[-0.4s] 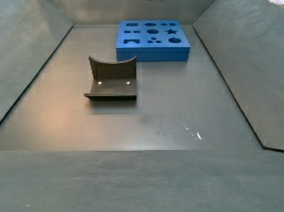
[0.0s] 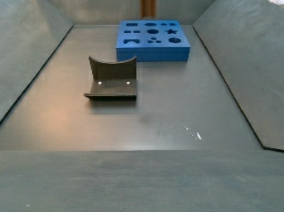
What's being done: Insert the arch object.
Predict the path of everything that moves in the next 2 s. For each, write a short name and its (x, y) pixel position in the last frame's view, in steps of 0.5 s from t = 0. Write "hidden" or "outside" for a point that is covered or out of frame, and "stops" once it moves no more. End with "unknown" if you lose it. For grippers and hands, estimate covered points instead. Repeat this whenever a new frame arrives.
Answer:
brown arch peg: (148, 8) (136, 18) (131, 20) (130, 21) (129, 21)

